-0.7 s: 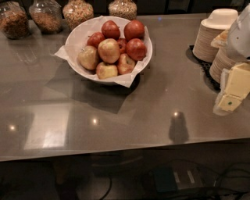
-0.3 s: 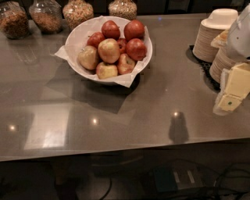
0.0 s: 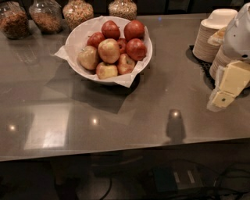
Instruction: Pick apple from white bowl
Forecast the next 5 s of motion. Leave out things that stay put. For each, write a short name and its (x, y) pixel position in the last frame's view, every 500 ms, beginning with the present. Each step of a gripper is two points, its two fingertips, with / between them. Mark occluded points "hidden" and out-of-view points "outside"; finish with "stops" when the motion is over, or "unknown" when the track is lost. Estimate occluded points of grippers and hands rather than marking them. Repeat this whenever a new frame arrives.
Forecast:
robot gripper: (212, 108)/(209, 41) (193, 95)/(196, 29) (174, 84)/(180, 22) (154, 75)/(163, 17) (135, 66)/(145, 11) (126, 63)/(138, 11) (118, 61)/(131, 11) (113, 61)/(124, 19) (109, 61)/(117, 27) (109, 59)/(112, 35) (108, 61)/(112, 36)

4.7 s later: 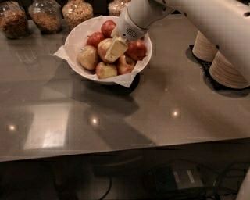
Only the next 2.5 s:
yellow-red apple: (108, 50) (108, 50) (108, 50) (108, 50) (113, 46) (118, 41)
robot gripper: (109, 60)/(112, 36) (108, 61)/(111, 37) (106, 62)/(111, 38) (105, 63)/(110, 39) (111, 59)/(115, 34) (116, 55)/(120, 29)

